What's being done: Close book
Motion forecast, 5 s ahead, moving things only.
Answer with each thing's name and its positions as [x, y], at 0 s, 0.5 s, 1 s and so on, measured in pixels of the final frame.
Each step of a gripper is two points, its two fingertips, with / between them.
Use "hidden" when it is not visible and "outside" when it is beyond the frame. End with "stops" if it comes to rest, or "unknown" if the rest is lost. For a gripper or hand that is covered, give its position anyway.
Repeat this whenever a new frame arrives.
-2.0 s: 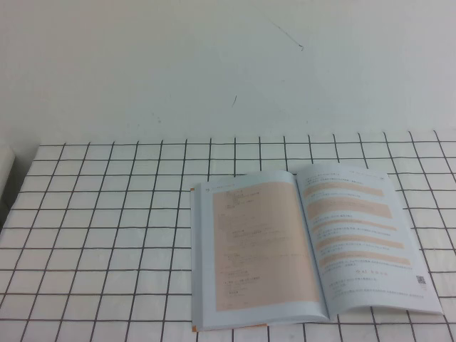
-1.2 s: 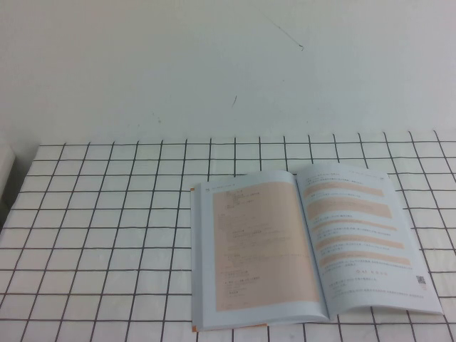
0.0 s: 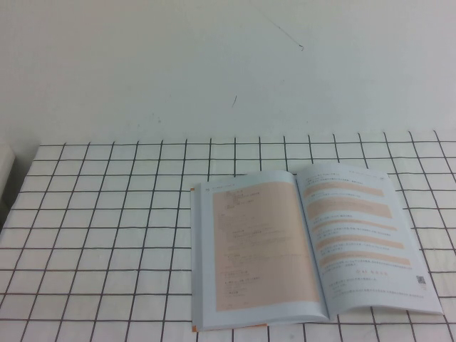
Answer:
left gripper: outside outside outside [14, 269]/[9, 254] [80, 263]/[76, 249] [145, 256]/[143, 245] [185, 263]/[185, 251] [179, 250]/[180, 234] [196, 258]/[203, 243] [219, 250]/[224, 232] [194, 259]/[210, 237]
right gripper: outside outside outside outside outside [335, 222]/[330, 212] [330, 243]/[325, 233] [336, 257]/[331, 247] stops

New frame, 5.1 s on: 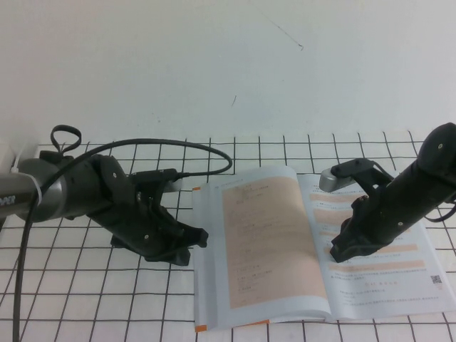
white and orange book: [316, 249] [318, 244] [320, 239] [322, 239] [323, 242] [324, 244] [324, 244] [326, 242] [338, 237] [371, 241] [372, 243]
left gripper: [187, 262]/[206, 239] [225, 240]/[244, 218] [264, 217]/[282, 198] [255, 209]/[276, 188] [214, 210]/[242, 185] [188, 228]/[213, 195] [203, 246]/[221, 214] [218, 237]/[231, 204] [247, 215]/[261, 184] [313, 158]/[321, 126] [300, 83]/[315, 49]
right gripper: [337, 260]/[332, 250] [340, 258]/[334, 247] [344, 255]/[337, 244] [354, 248]/[347, 237] [369, 238]/[364, 227] [376, 247]/[371, 236] [368, 256]/[363, 245] [368, 255]/[363, 245] [379, 238]/[374, 227] [422, 173]/[417, 162] outside

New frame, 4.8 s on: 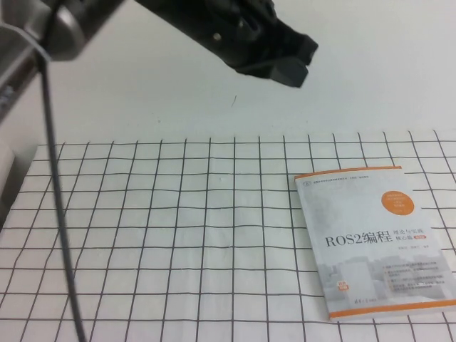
left gripper: [300, 83]/[315, 49] outside [63, 303]/[101, 196] [69, 318]/[103, 215] [70, 306]/[101, 204] outside outside outside outside outside outside

